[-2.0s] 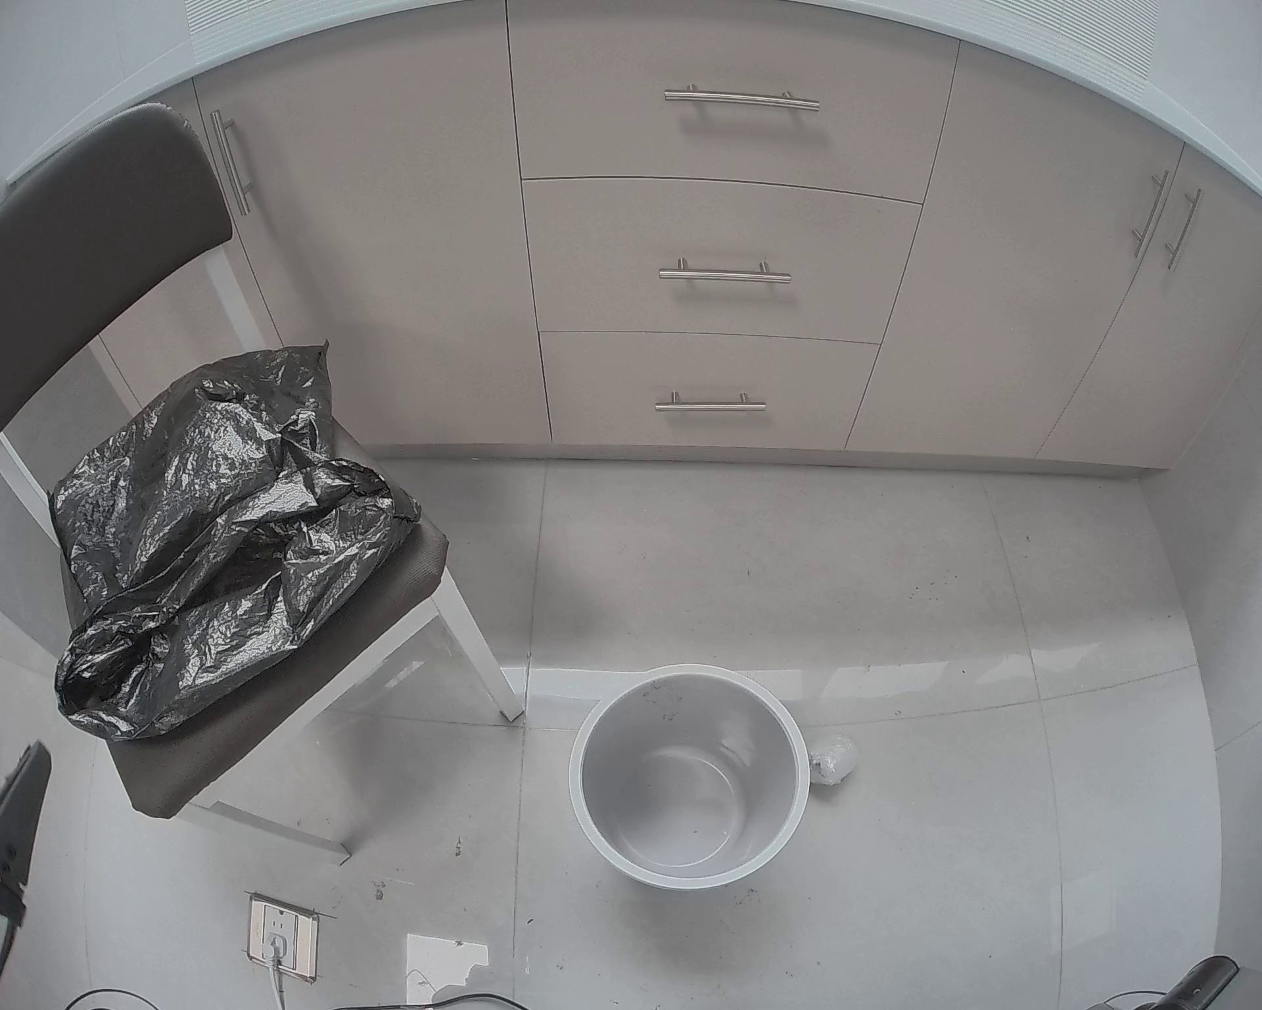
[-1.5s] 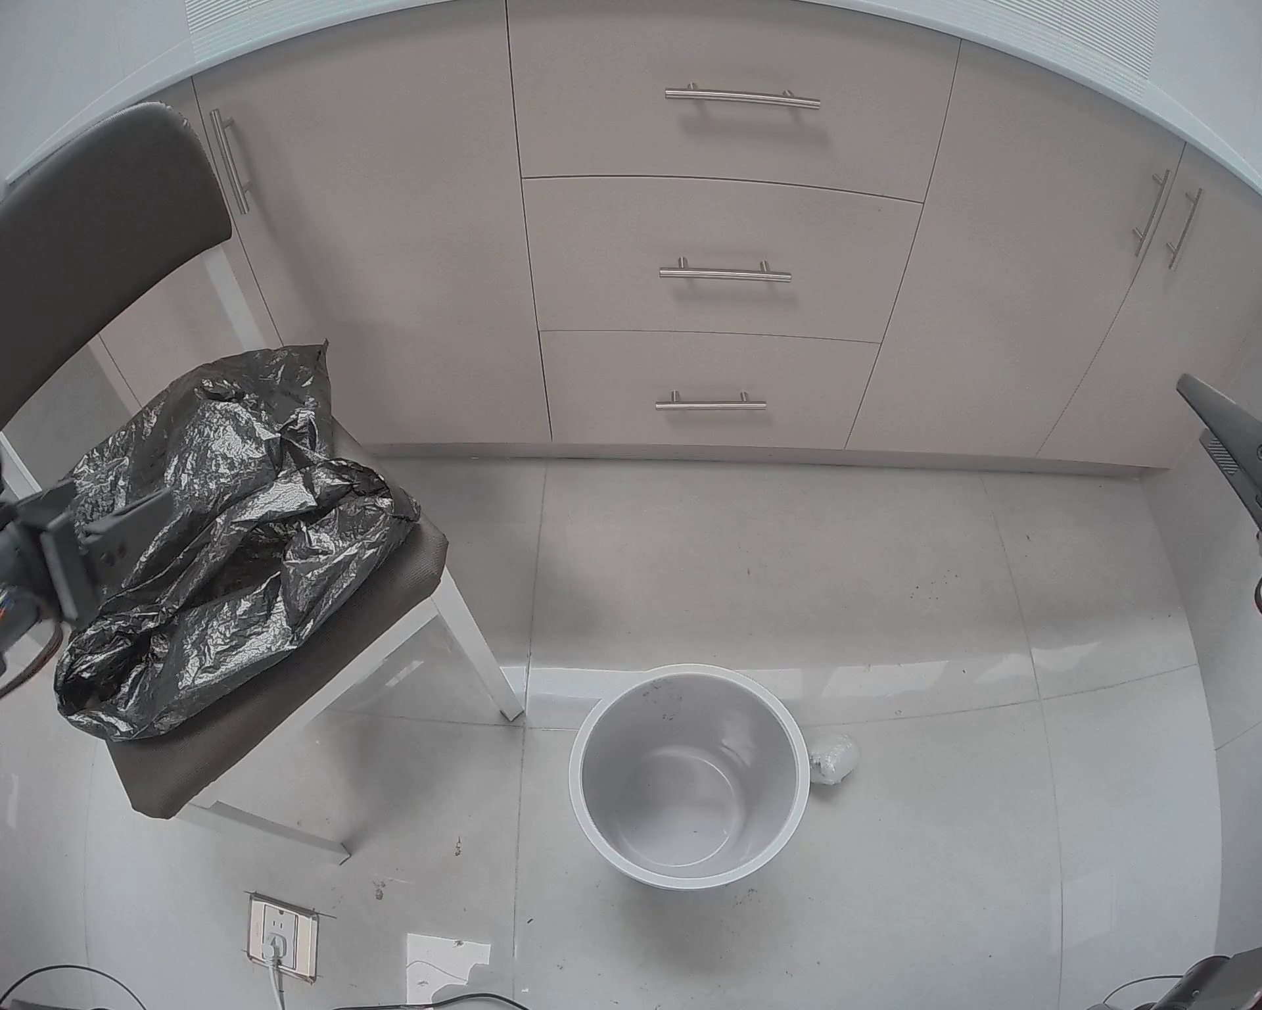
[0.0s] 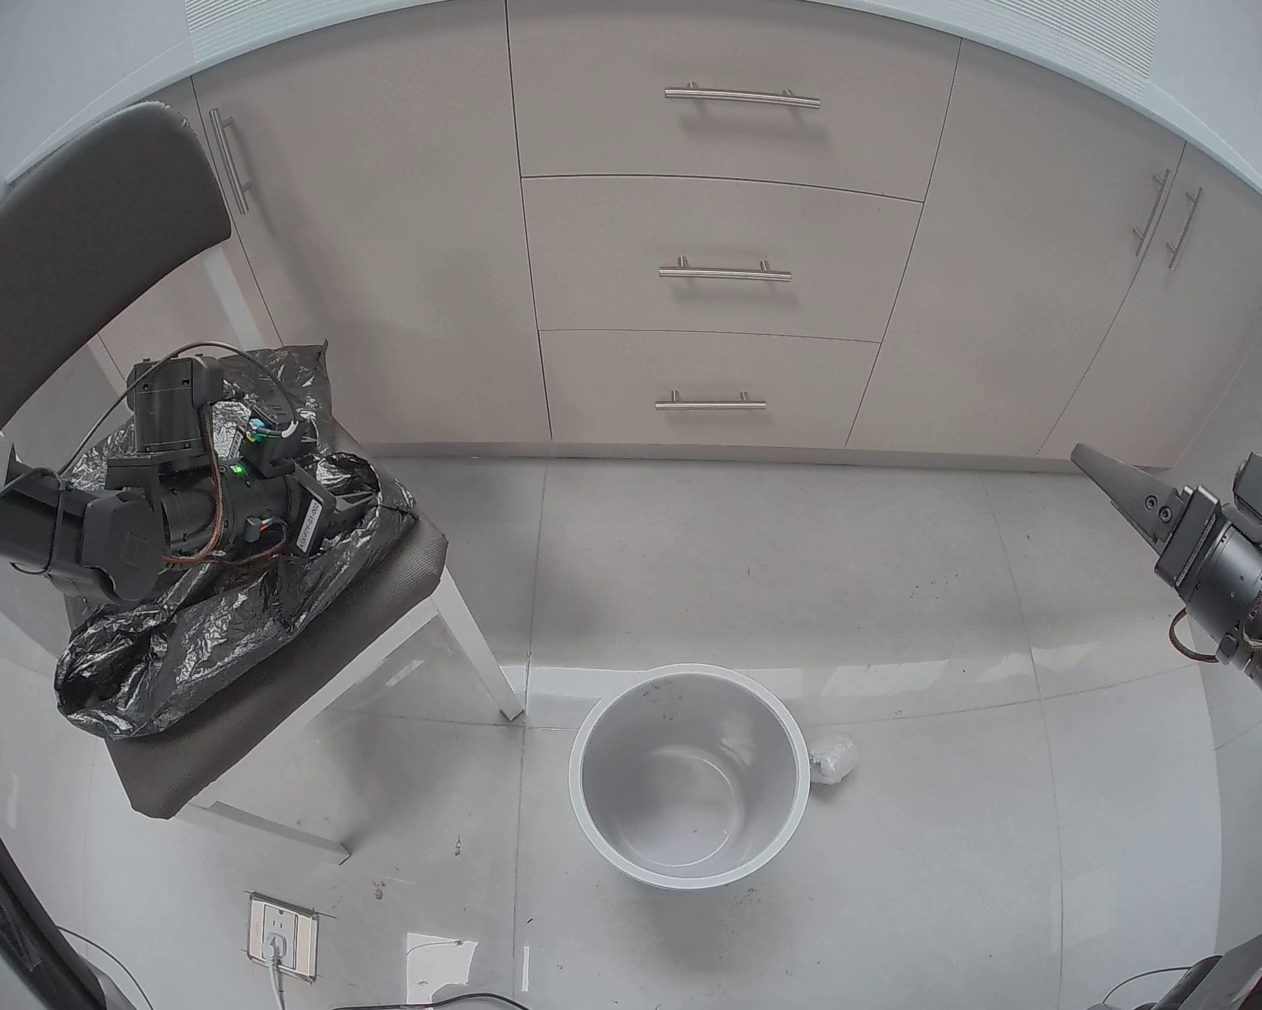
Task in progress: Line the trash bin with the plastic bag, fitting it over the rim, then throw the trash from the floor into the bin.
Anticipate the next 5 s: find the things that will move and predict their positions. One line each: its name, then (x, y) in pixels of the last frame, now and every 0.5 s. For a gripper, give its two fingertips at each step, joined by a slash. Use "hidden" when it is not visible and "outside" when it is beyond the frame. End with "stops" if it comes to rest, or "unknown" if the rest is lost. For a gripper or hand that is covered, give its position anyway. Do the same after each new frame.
black plastic bag: (221, 541) (225, 537) (288, 542) (438, 516) (589, 491) (646, 444) (727, 467) (753, 493) (744, 500) (734, 561) (733, 608)
robot's left gripper: (313, 448)/(370, 494) (344, 464)/(348, 467) (329, 348)/(333, 346) (508, 308)/(515, 302) (646, 271)/(653, 265) (689, 190)/(696, 184) (785, 206)/(793, 199) (814, 238)/(822, 231) (761, 366)/(769, 360) (692, 517)/(700, 513) (679, 590)/(686, 586)
robot's right gripper: (1082, 453)/(1120, 498) (1094, 444)/(1130, 490) (1108, 436)/(1141, 483) (1076, 474)/(1110, 511) (978, 572)/(1026, 585) (876, 687)/(943, 663) (803, 719)/(879, 690) (785, 711)/(869, 694) (832, 710)/(835, 709) (862, 699)/(866, 698) (883, 721)/(886, 718)

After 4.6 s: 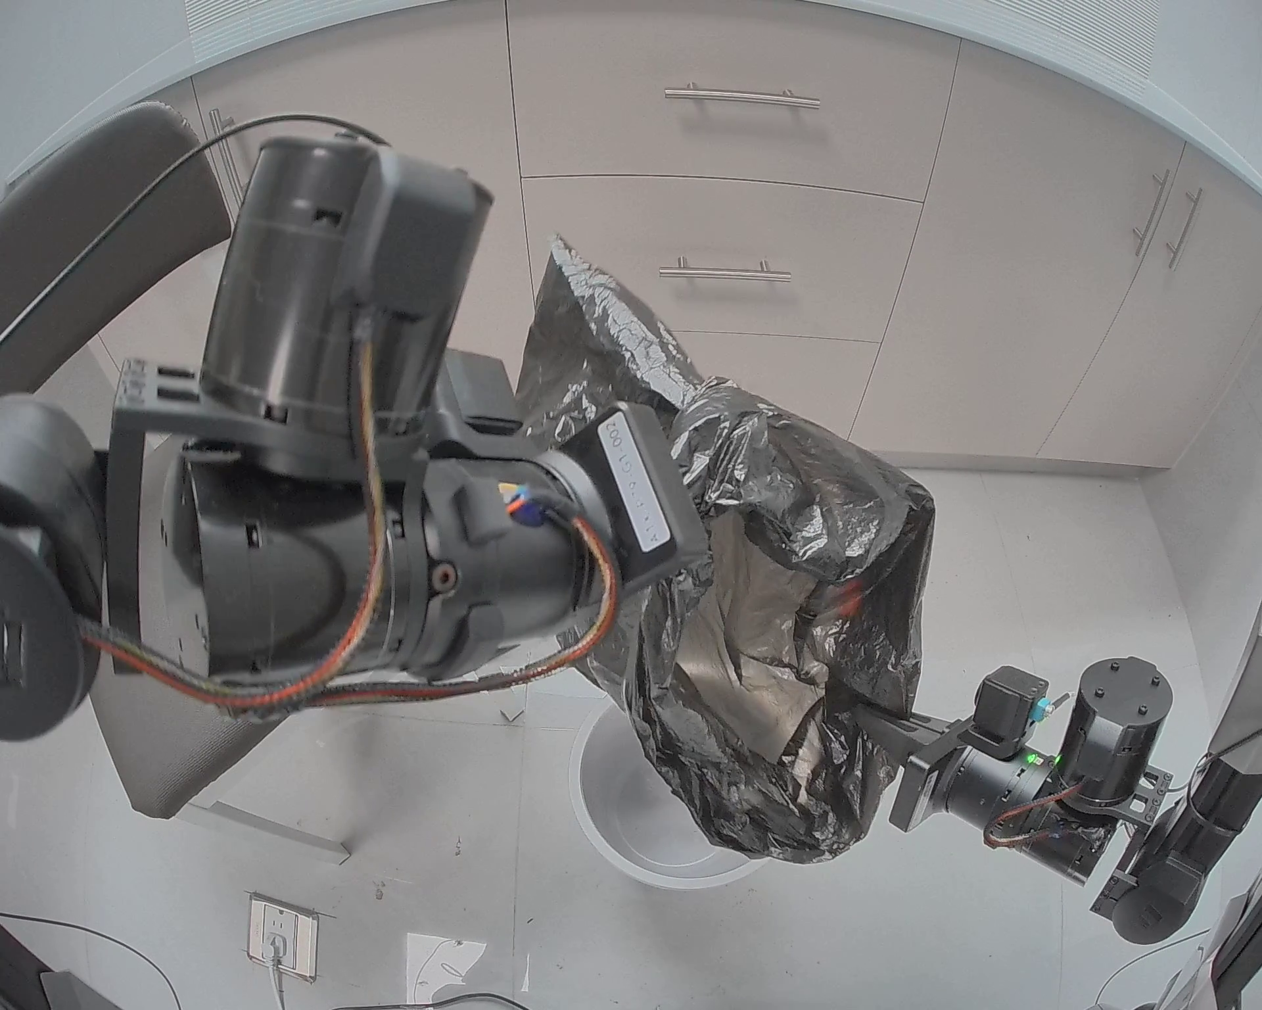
black plastic bag: (732, 576) (734, 615) (761, 621) (782, 675) (745, 711) (700, 743) (676, 782) (672, 797) (667, 788) stops
robot's left gripper: (681, 541)/(689, 536) (680, 593)/(687, 590) (695, 592)/(702, 588) (705, 590)/(712, 586) (617, 624)/(623, 622) (582, 653)/(587, 653) (583, 750)/(587, 752) (601, 819)/(604, 821) (616, 857)/(619, 860) (620, 872)/(622, 875) (624, 885)/(626, 888)
robot's right gripper: (865, 709)/(869, 707) (891, 711)/(895, 709) (933, 782)/(936, 778) (973, 740)/(975, 735) (889, 772)/(892, 768) (788, 763)/(792, 760) (759, 882)/(763, 879) (770, 916)/(773, 912) (780, 912)/(790, 901) (754, 954)/(822, 865) (745, 782)/(838, 714)

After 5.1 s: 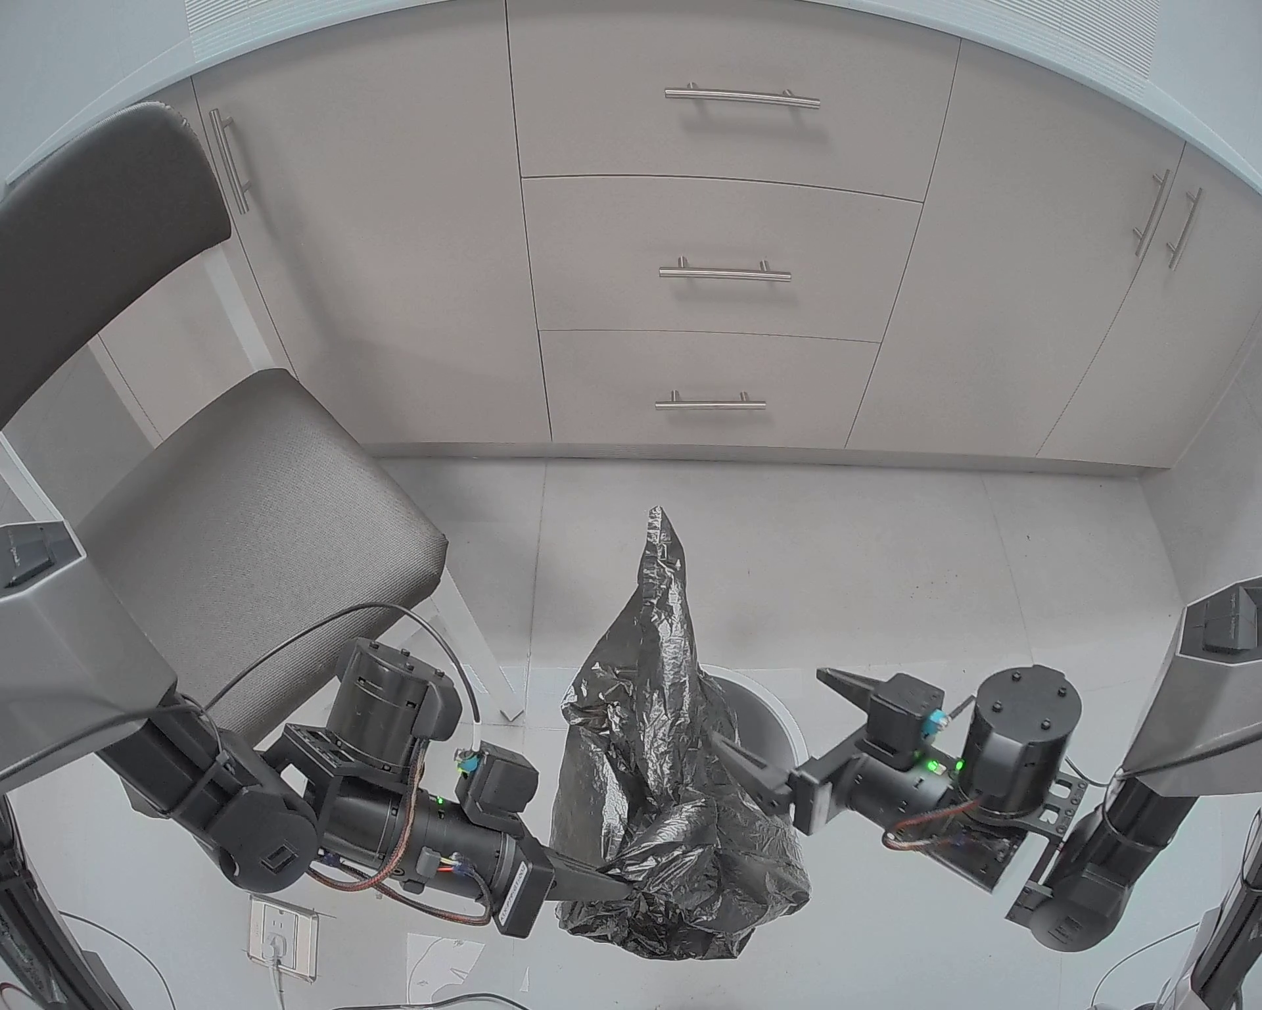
black plastic bag: (670, 785) (672, 785) (672, 785) (672, 785) (674, 797) (675, 812) (677, 825) stops
robot's right gripper: (723, 737)/(823, 675) (625, 613)/(739, 566) (622, 576)/(732, 539) (673, 591)/(699, 582) (689, 638)/(693, 636) (707, 737)/(711, 735) (712, 754)/(716, 752) (714, 768)/(718, 766) (678, 777)/(742, 752) (680, 727)/(772, 708) (774, 823)/(856, 764)

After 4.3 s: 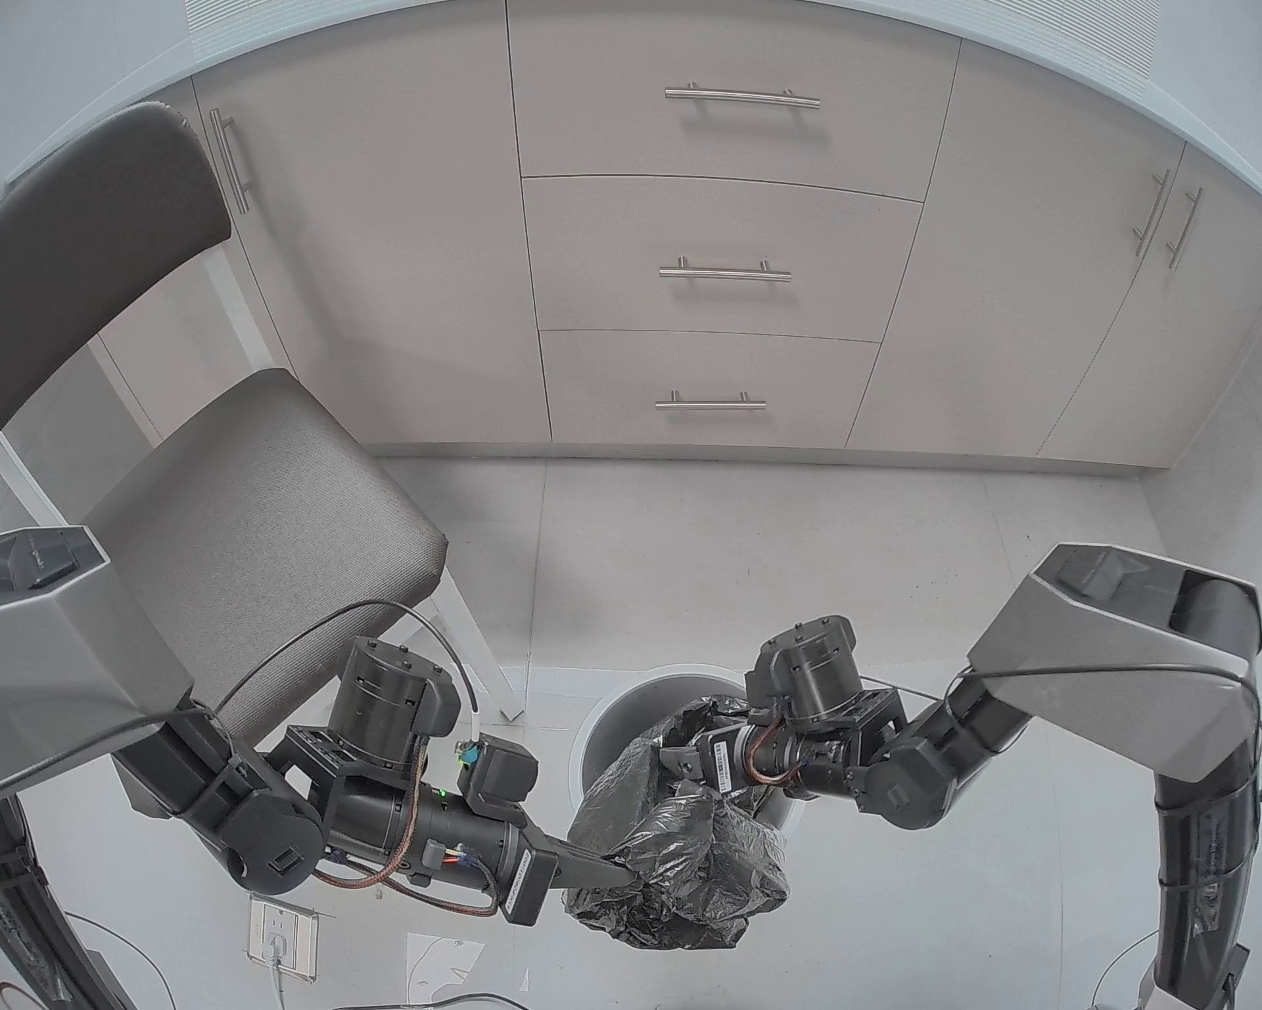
black plastic bag: (678, 829) (677, 828) (675, 827) (674, 827) (673, 827) (678, 828) (676, 829) (671, 816) (674, 805) (690, 800) (696, 799)
robot's left gripper: (629, 872)/(631, 875) (623, 865)/(625, 868) (621, 859)/(623, 862) (620, 859)/(623, 861) (620, 859)/(623, 862) (621, 857)/(623, 860) (610, 812)/(613, 814) (555, 728)/(559, 730) (558, 687)/(563, 687) (605, 704)/(609, 704) (585, 698)/(589, 698)
robot's right gripper: (669, 752)/(757, 727) (732, 759)/(822, 720) (769, 866)/(849, 795) (719, 877)/(797, 808) (738, 853)/(814, 793) (749, 794)/(769, 780) (752, 762)/(755, 760) (771, 750)/(774, 748) (784, 725)/(788, 723) (802, 725)/(805, 723) (820, 714)/(823, 713)

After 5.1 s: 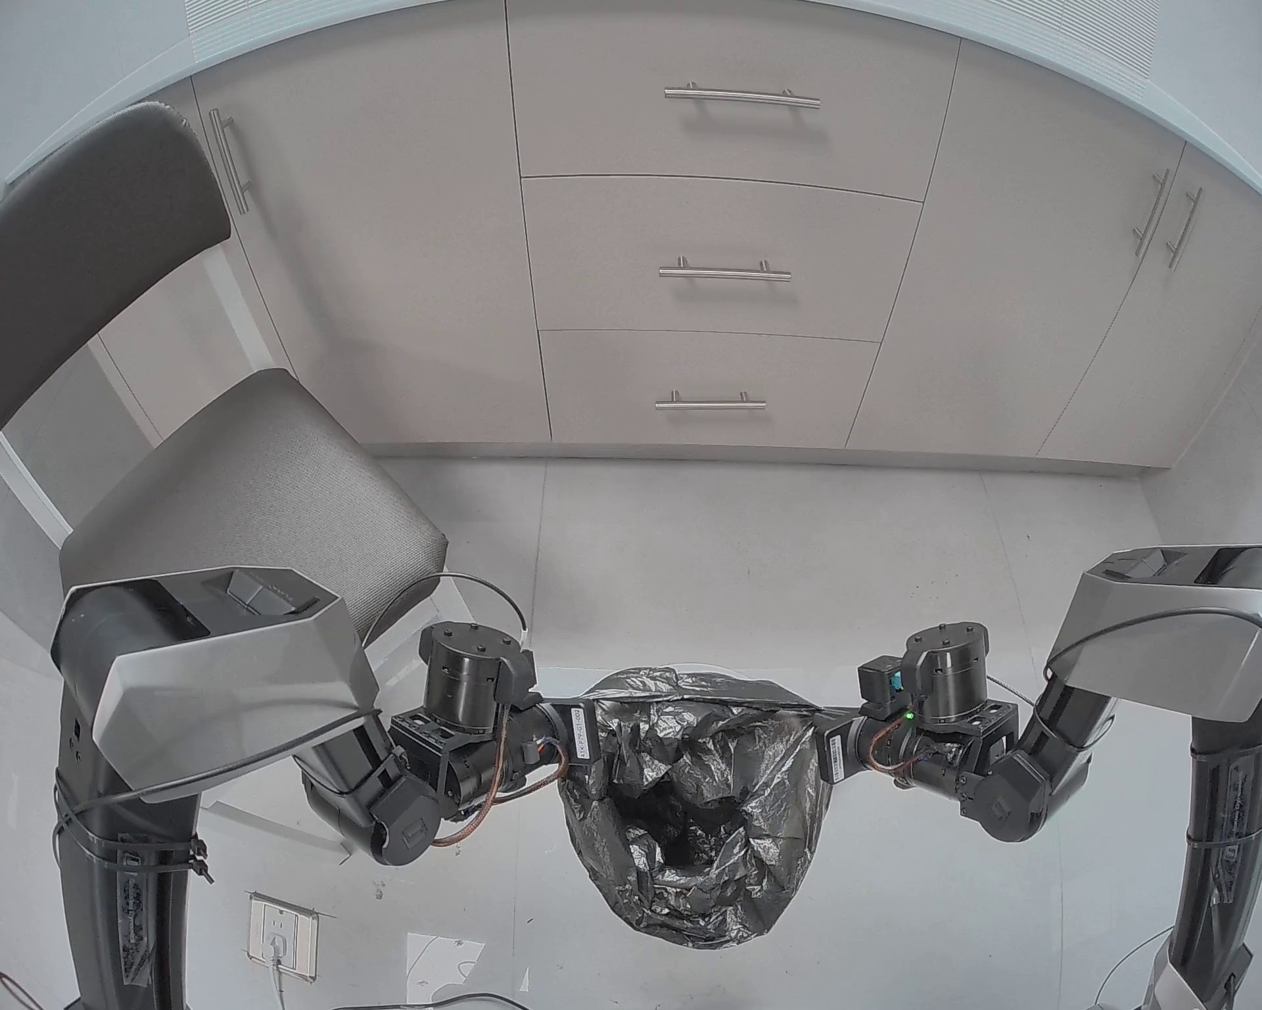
robot's left gripper: (585, 700)/(590, 700) (585, 697)/(589, 697) (580, 700)/(584, 700) (553, 709)/(597, 708) (528, 703)/(615, 700) (515, 712)/(601, 707) (495, 715)/(579, 708) (481, 740)/(567, 737) (472, 742)/(558, 743) (455, 683)/(541, 661) (494, 694)/(588, 676)
robot's right gripper: (819, 714)/(822, 713) (815, 685)/(818, 684) (803, 688)/(806, 687) (809, 680)/(812, 680) (776, 678)/(837, 670) (757, 672)/(841, 664) (759, 655)/(844, 648) (759, 653)/(844, 646) (760, 648)/(845, 642) (763, 644)/(848, 638) (765, 633)/(851, 628)

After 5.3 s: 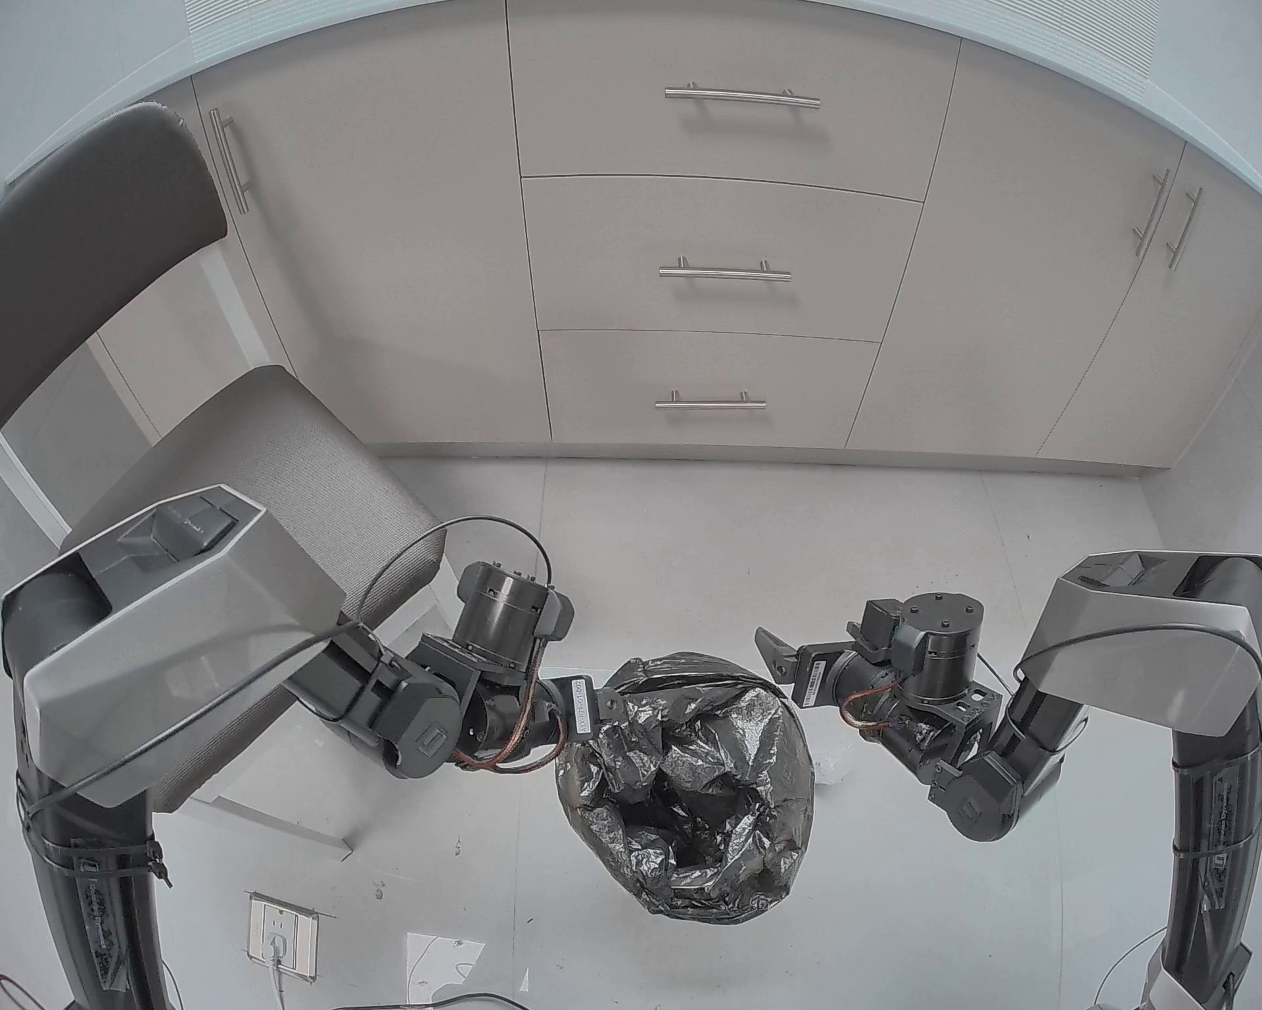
black plastic bag: (686, 787) (686, 787) (686, 787) (686, 787) (686, 787) (686, 787) (686, 787) (684, 780) (679, 761) (680, 765) (683, 775)
robot's left gripper: (516, 713)/(613, 701) (555, 726)/(653, 736) (548, 742)/(642, 760) (548, 742)/(641, 761) (539, 677)/(642, 690) (546, 669)/(644, 681) (563, 667)/(656, 684) (555, 665)/(646, 681) (544, 648)/(632, 660) (546, 651)/(634, 663) (556, 655)/(646, 665)

